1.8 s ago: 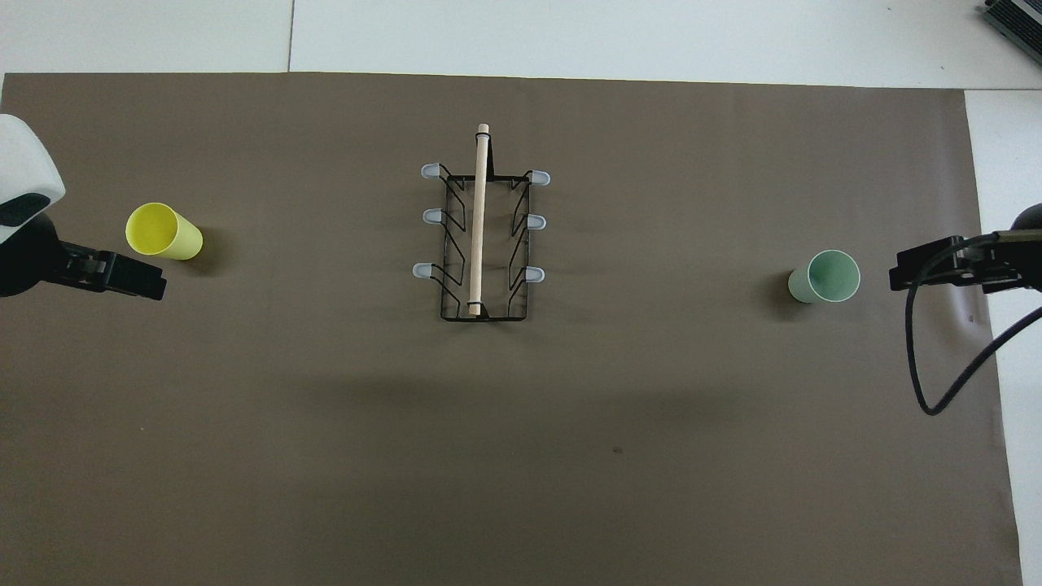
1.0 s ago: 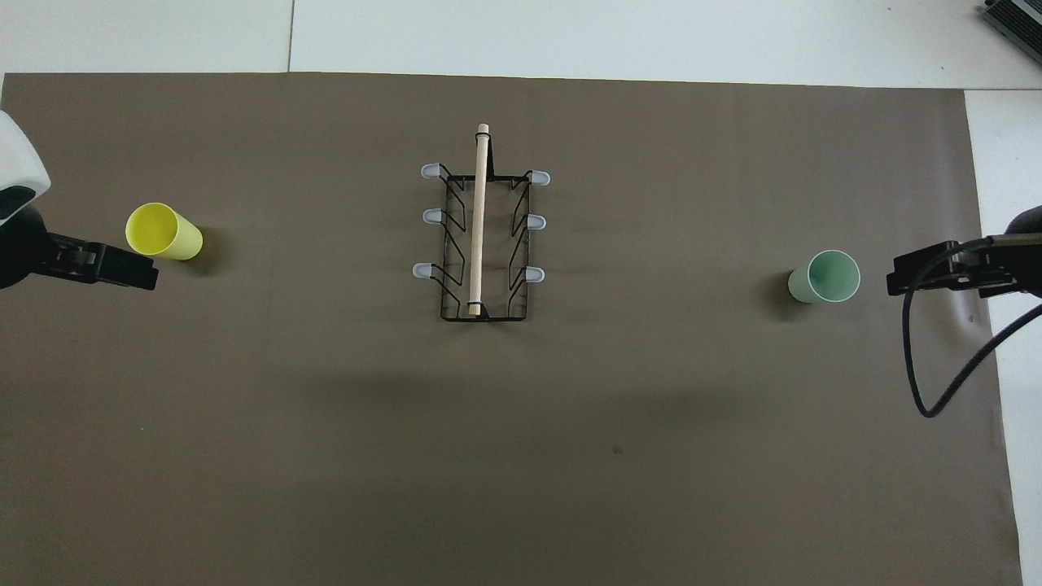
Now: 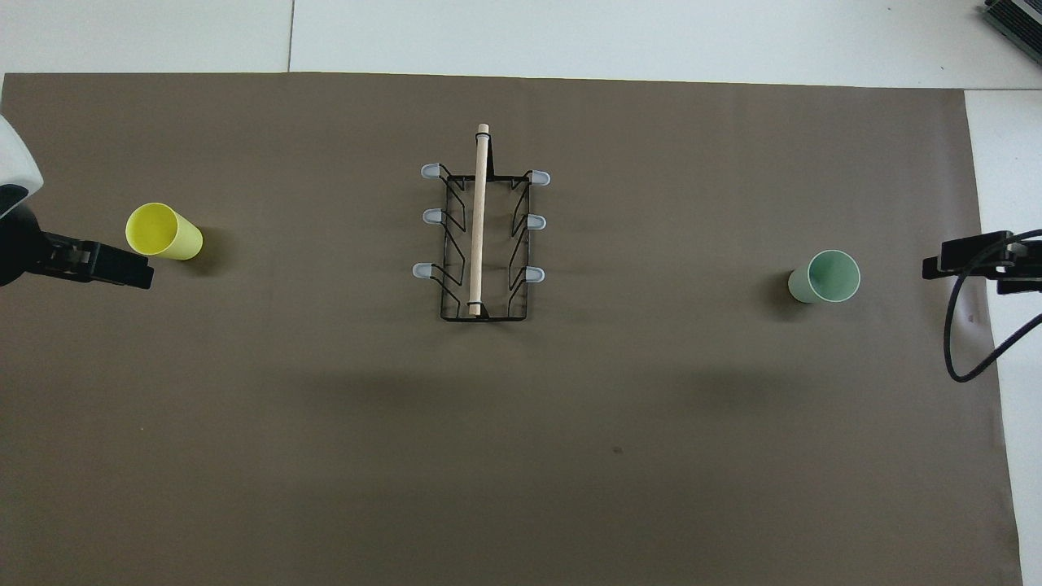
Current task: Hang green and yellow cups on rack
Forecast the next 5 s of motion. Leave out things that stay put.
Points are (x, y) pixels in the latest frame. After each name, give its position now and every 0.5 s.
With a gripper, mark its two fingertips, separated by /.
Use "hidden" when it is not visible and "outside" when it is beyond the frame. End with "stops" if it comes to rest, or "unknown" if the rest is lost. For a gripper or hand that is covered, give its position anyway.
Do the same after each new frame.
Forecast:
robot's left gripper: (141, 276)/(55, 265) (143, 279)/(57, 268) (147, 264)/(61, 256) (158, 195)/(84, 195) (165, 170)/(106, 189) (139, 174)/(96, 214) (136, 174)/(116, 227) (131, 198)/(137, 253) (151, 227)/(162, 281) (168, 219)/(187, 270) (186, 213)/(206, 264)
robot's right gripper: (997, 285)/(925, 271) (964, 294)/(885, 293) (950, 297)/(872, 302) (936, 298)/(859, 311) (870, 262)/(807, 297) (849, 238)/(816, 297) (787, 242)/(799, 300) (785, 255)/(810, 307) (802, 257)/(826, 309) (808, 256)/(828, 301) (815, 248)/(832, 285)

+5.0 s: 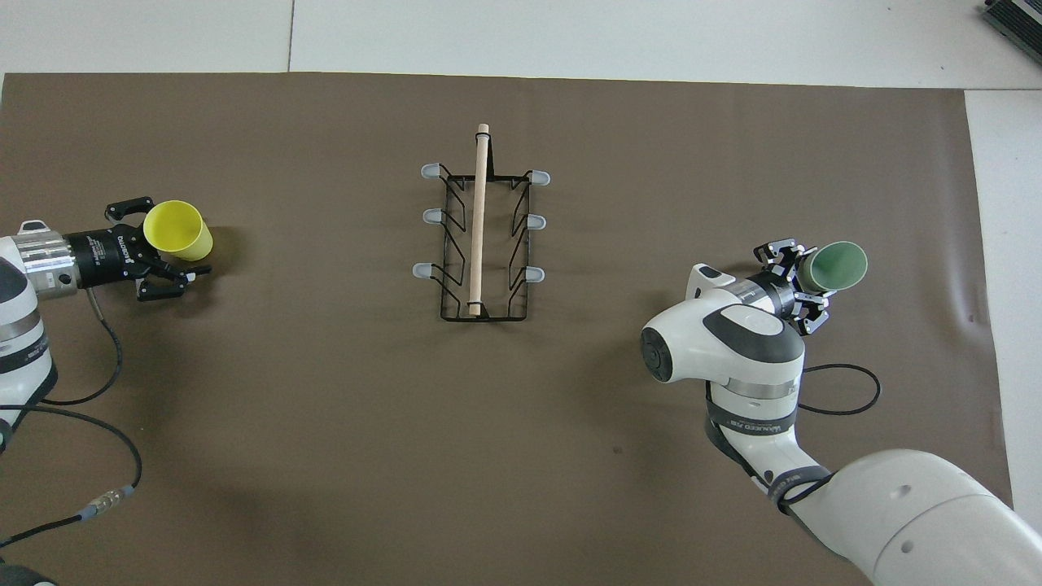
yellow cup: (177, 231) (191, 234) (192, 229) (158, 208) (120, 192) (144, 188) (211, 187) hidden (374, 244) (380, 244) (391, 248)
green cup: (832, 269) (827, 254) (834, 249) hidden (809, 226) (766, 228) (719, 224) (671, 232) (596, 257) (562, 271) (569, 262)
robot's left gripper: (185, 213)/(206, 264) (196, 214)/(215, 263) (199, 210)/(214, 245) (160, 181)/(172, 222) (101, 158)/(111, 203) (145, 154)/(136, 199) (218, 144)/(191, 183) (307, 167)/(269, 197) (387, 211)/(346, 236) (395, 209)/(354, 234) (408, 214)/(368, 237)
robot's right gripper: (815, 248)/(832, 285) (812, 230)/(817, 272) (819, 223)/(810, 268) (809, 209)/(787, 253) (827, 204)/(793, 245) (766, 210)/(735, 247) (720, 192)/(694, 224) (659, 207)/(633, 239) (593, 235)/(569, 266) (567, 247)/(546, 280) (588, 228)/(564, 266)

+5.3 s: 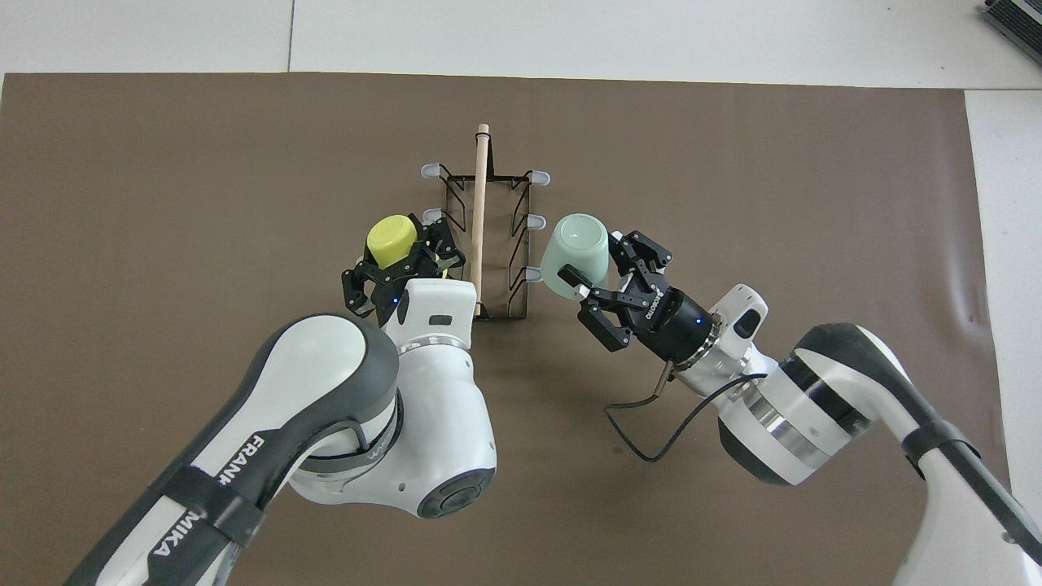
yellow cup: (397, 251) (421, 267) (433, 278) hidden (436, 280) stops
green cup: (575, 256) (542, 274) (547, 270) (544, 270) (536, 274) (524, 275) stops
robot's left gripper: (423, 223)/(384, 245) (435, 234)/(398, 254) (444, 226)/(387, 258) (419, 191)/(360, 226) (386, 172)/(317, 198) (358, 180)/(282, 187) (266, 192)/(188, 184) (180, 241)/(99, 227) (168, 273)/(83, 256) (157, 269)/(69, 251) (156, 267)/(67, 249)
robot's right gripper: (576, 239)/(554, 276) (548, 249)/(526, 287) (557, 244)/(533, 283) (552, 244)/(527, 282) (544, 249)/(519, 285) (559, 248)/(523, 296) (631, 215)/(590, 266) (756, 170)/(724, 236) (808, 165)/(783, 236) (895, 184)/(850, 249) (936, 228)/(862, 270)

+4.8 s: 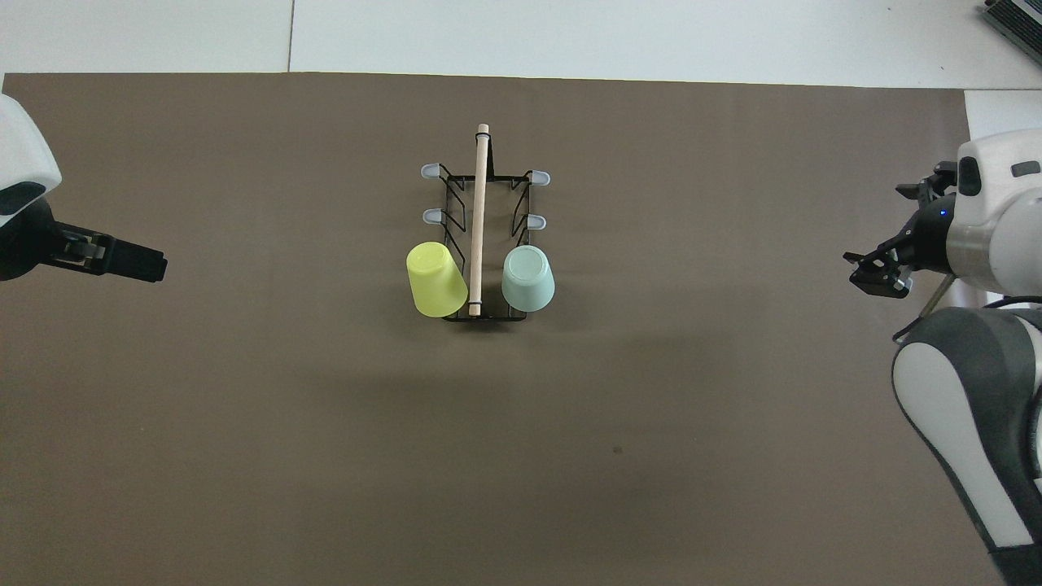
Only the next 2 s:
robot's left gripper: (157, 263)/(69, 245) (156, 276)/(68, 259) (158, 280)/(69, 266) (141, 280)/(52, 267) (139, 273)/(50, 261)
robot's right gripper: (919, 211)/(859, 267) (971, 246)/(881, 272) (968, 287)/(877, 281) (968, 297)/(881, 288) (972, 295)/(884, 293)

